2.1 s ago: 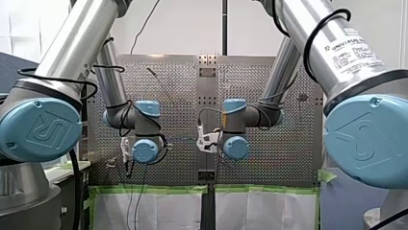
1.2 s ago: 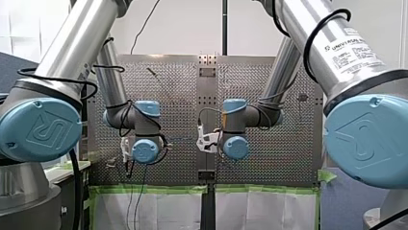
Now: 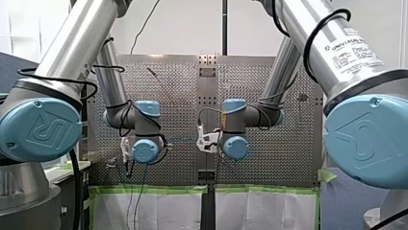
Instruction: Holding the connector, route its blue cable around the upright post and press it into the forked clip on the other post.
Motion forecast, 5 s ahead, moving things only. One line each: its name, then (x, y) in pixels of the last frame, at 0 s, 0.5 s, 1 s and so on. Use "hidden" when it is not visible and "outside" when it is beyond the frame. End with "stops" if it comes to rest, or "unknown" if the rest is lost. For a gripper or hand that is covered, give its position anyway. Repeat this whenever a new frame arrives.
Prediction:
blue cable with connector: (146, 166) (146, 166) (146, 166) (145, 168) (143, 170) (142, 173) (140, 170) (140, 159) (140, 146) (139, 132) (137, 120)
robot's left gripper: (160, 140) (160, 140) (160, 140) (161, 140) (155, 147) (152, 155) (150, 150) (146, 137) (145, 120) (146, 100) (143, 77)
robot's right gripper: (219, 136) (219, 136) (219, 135) (219, 136) (222, 141) (225, 152) (220, 142) (212, 116) (212, 91) (210, 76) (209, 72)

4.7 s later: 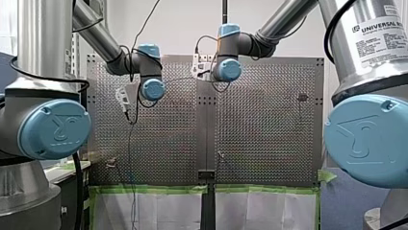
blue cable with connector: (139, 126) (135, 114) (131, 107) (129, 108) (127, 110) (124, 113) (124, 115) (127, 116) (130, 117) (133, 119) (135, 119)
robot's left gripper: (145, 89) (142, 66) (139, 49) (135, 47) (130, 55) (124, 64) (124, 67) (133, 73) (136, 78) (139, 81) (140, 84)
robot's right gripper: (210, 74) (208, 68) (205, 57) (202, 61) (200, 63) (198, 66) (202, 68) (206, 71) (211, 76) (211, 91) (212, 102)

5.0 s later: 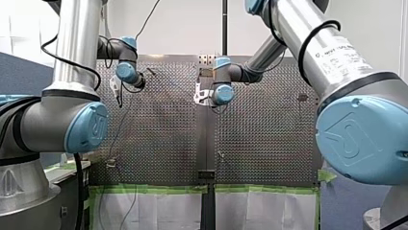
blue cable with connector: (135, 119) (137, 122) (138, 123) (140, 125) (143, 126) (148, 128) (154, 130) (159, 133) stops
robot's left gripper: (140, 84) (142, 94) stops
robot's right gripper: (212, 102) (211, 120) (209, 136) (206, 151) (210, 169) (215, 186) (226, 202) (233, 221) (237, 208) (240, 193) (244, 178)

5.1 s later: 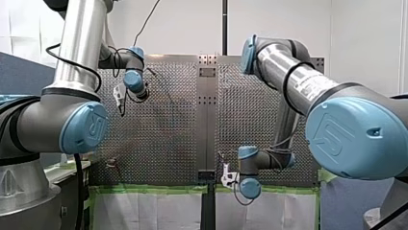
robot's left gripper: (143, 95) (143, 95) (145, 95) (144, 96) (141, 98) (134, 97) (128, 87) (128, 63) (133, 38) (140, 33) (144, 49)
robot's right gripper: (244, 175) (250, 174) (250, 170) stops

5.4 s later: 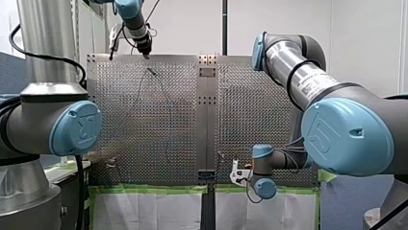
robot's left gripper: (147, 53) (146, 58) (139, 58) (131, 56) (130, 55) (134, 55) (150, 55) (161, 70) (168, 77) stops

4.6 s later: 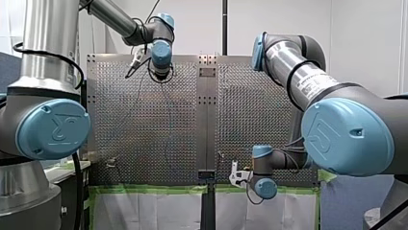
robot's left gripper: (163, 75) (165, 76) (164, 73) (161, 77) (163, 80) (161, 80) (159, 76) (161, 74) (164, 75) (164, 65) (164, 58)

